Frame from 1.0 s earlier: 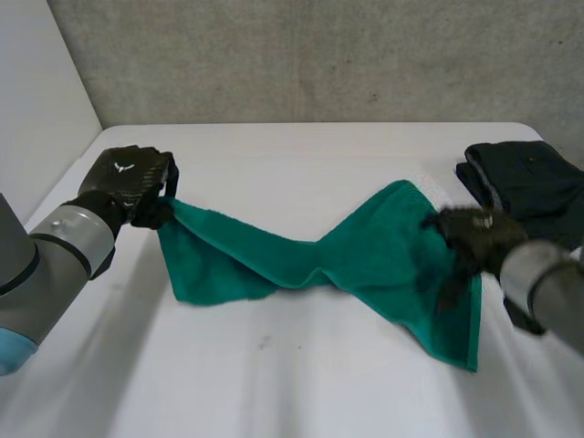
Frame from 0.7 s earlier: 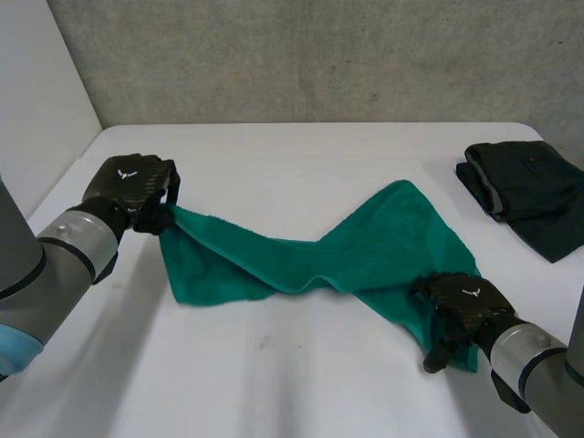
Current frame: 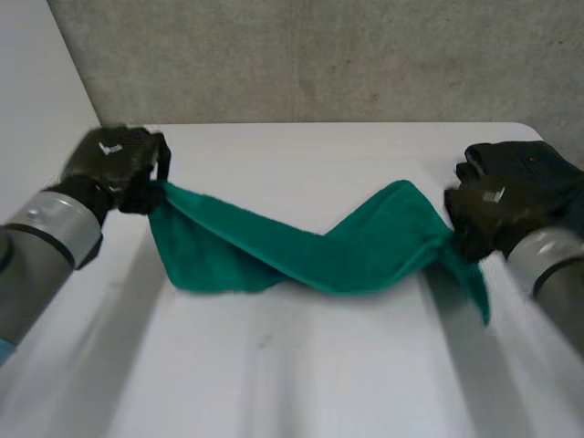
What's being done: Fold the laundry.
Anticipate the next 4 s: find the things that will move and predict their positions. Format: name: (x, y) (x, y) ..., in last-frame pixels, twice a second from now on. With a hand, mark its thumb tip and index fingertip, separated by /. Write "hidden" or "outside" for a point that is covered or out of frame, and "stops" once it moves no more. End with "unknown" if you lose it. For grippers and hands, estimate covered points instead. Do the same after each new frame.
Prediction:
green towel: (319, 248) (333, 262) (345, 279) (345, 274) (341, 236) (309, 136) (298, 121) (301, 163) (304, 204)
left robot hand: (162, 193)/(162, 180) (165, 235)/(168, 221) (183, 252)/(186, 241) (176, 247)/(178, 236) (150, 198)/(151, 185) (119, 70)/(119, 54) (115, 56)/(113, 40) (128, 119)/(126, 103) (141, 181)/(138, 166)
right robot hand: (459, 251)/(454, 236) (463, 253)/(452, 240) (442, 295)/(422, 227) (447, 313)/(437, 252) (485, 245)/(475, 227) outside outside outside (444, 294)/(428, 245)

